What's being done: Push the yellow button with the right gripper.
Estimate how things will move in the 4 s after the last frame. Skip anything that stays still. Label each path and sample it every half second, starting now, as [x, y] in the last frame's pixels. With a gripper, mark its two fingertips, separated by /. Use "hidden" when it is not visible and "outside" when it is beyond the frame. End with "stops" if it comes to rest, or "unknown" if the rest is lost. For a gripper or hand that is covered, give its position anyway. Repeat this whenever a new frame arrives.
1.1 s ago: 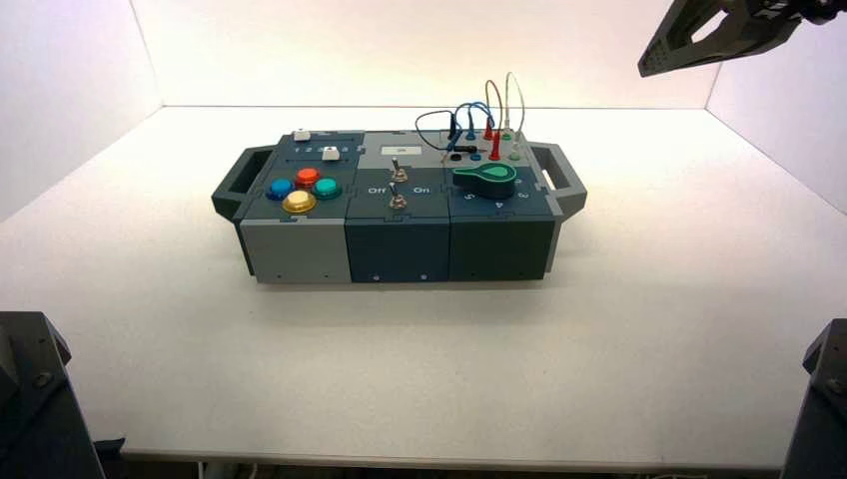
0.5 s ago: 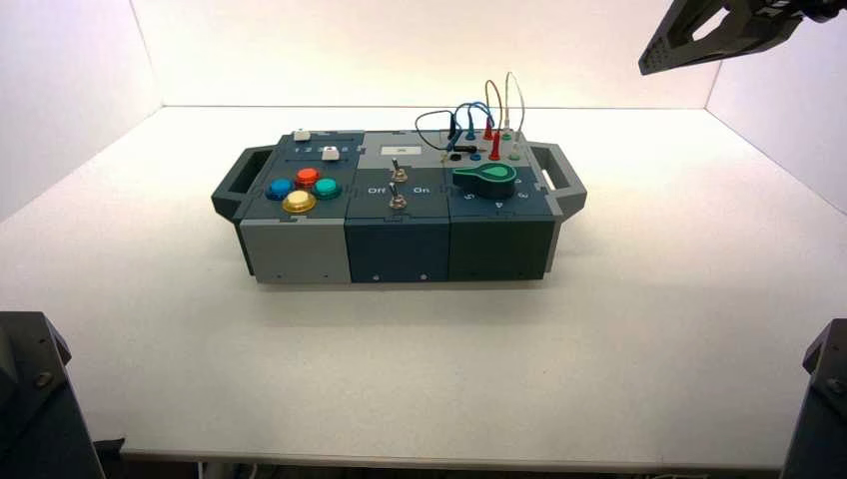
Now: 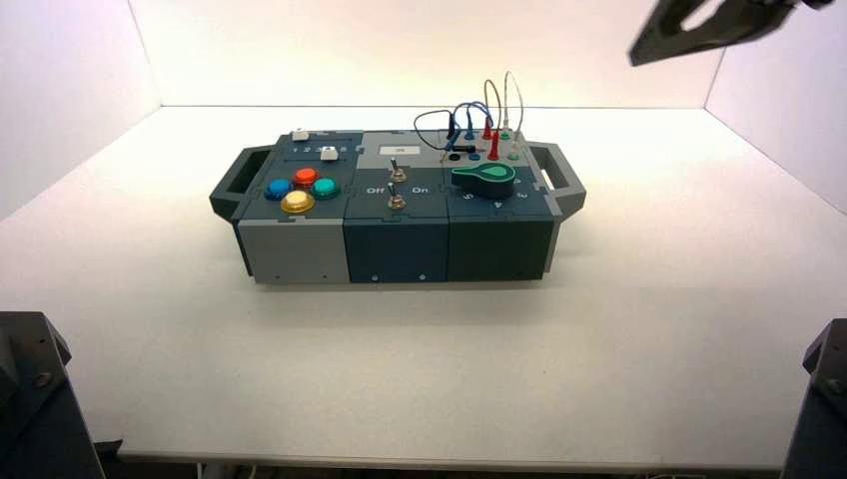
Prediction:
robot's right gripper: [661, 45]/[661, 45] [514, 74]/[514, 74] [351, 121]/[351, 121] [314, 178]/[315, 178] [289, 172]/[289, 172] [280, 183]/[280, 183] [277, 200]/[277, 200] [281, 146]/[282, 146] [305, 58]/[306, 58]

